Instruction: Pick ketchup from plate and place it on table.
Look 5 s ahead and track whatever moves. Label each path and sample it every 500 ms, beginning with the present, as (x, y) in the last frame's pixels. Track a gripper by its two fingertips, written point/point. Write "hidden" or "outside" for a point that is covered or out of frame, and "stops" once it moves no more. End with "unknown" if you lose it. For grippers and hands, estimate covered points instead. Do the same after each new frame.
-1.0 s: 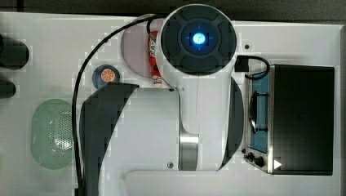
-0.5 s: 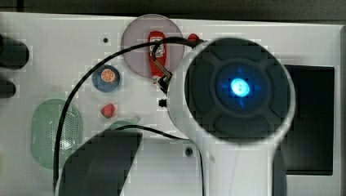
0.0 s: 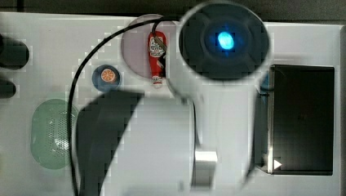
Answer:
red ketchup bottle: (157, 57) (157, 57) hidden hidden hidden (157, 49) hidden hidden (180, 61) (199, 95) hidden
gripper: (201, 101)/(173, 73) (186, 86)/(163, 67) (179, 69)/(156, 59) (174, 62)/(152, 58) (169, 58)/(147, 57) (167, 55)/(152, 55) (167, 55)/(151, 54) (168, 56)/(149, 53) (190, 60)/(166, 54) (207, 101)/(188, 95) (195, 128)/(179, 123)

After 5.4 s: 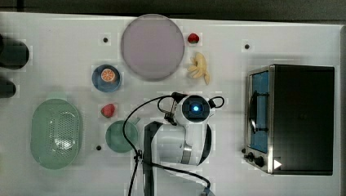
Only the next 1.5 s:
gripper: (191, 125)/(174, 120) (195, 124)/(173, 117) (198, 109)/(170, 90) (206, 119)/(173, 91)

